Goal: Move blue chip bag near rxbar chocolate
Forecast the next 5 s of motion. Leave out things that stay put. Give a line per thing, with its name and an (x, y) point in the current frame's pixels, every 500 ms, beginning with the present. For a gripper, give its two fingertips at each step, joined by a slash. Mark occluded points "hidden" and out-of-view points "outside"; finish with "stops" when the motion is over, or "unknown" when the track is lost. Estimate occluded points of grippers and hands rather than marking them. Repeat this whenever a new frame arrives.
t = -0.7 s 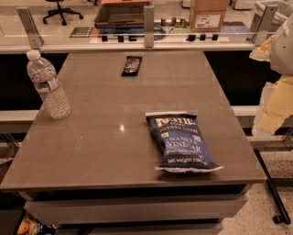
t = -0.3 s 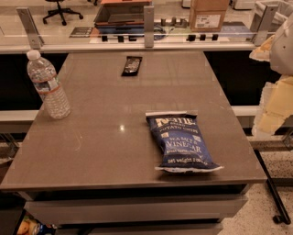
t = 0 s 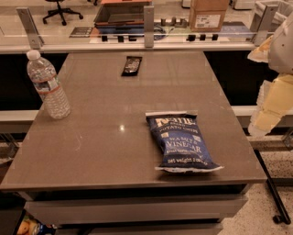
blue chip bag: (181, 142) (181, 142) (181, 142) (181, 142) (181, 142) (182, 142) (184, 136) (185, 135) (186, 134) (185, 129) (184, 103)
robot gripper with yellow fingers: (254, 134)/(249, 57) (226, 132)/(231, 72) (204, 140)/(218, 86) (186, 152)/(208, 100) (168, 164)/(197, 115) (164, 173)/(189, 124) (167, 163)/(186, 127) (171, 151)/(185, 129) (174, 146)/(185, 130) (175, 137)/(186, 123) (176, 107)/(186, 95)

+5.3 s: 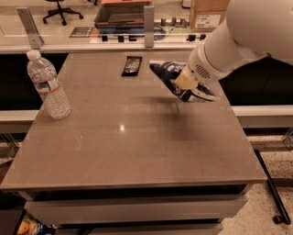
blue chip bag: (183, 81) (179, 55) (167, 39) (152, 44) (149, 52) (151, 58) (152, 59) (152, 59) (155, 57) (162, 56) (162, 57)
robot gripper with yellow fingers: (176, 84)/(186, 73) (172, 56)/(181, 47) (160, 39)/(169, 32) (146, 44)/(154, 37) (142, 52)/(151, 46) (144, 59)/(152, 52) (146, 61)/(154, 54) (146, 61)/(154, 54) (149, 60)/(157, 53) (154, 59)/(163, 52) (155, 60)/(163, 53)

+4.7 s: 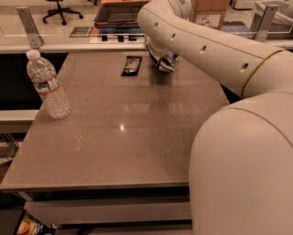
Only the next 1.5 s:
robot gripper with yellow fingers: (155, 60)/(163, 53) (155, 60)/(163, 53) (153, 63)/(166, 51) (151, 66)/(168, 50)

